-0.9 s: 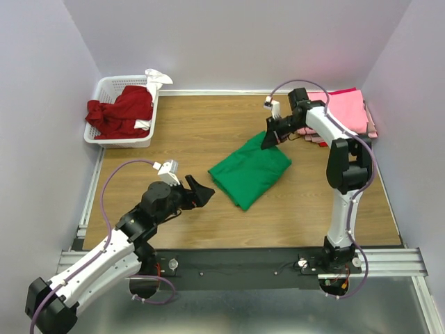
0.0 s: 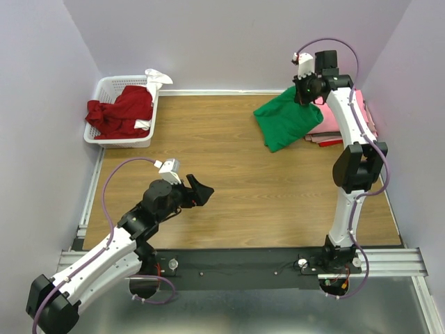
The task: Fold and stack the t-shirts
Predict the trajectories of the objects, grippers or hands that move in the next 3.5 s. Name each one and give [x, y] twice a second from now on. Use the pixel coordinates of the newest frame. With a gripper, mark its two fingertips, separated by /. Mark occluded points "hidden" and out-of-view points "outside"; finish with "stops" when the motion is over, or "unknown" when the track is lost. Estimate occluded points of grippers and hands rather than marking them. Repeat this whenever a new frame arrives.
folded green t-shirt: [287, 119] [302, 109] [311, 103] [321, 102] [326, 105] [331, 109] stops
robot's left gripper: [196, 189]/[212, 189] [196, 188]/[212, 188] [196, 188]/[212, 188] [196, 188]/[212, 188] [196, 188]/[212, 188] [196, 188]/[212, 188] [193, 171]/[211, 172] [148, 133]/[172, 134]
robot's right gripper: [296, 100]/[296, 100] [309, 90]/[309, 90] [319, 84]/[319, 84] [336, 80]/[336, 80] [347, 84]/[347, 84] [347, 92]/[367, 82] [341, 90]/[365, 81] [320, 121]/[345, 120]

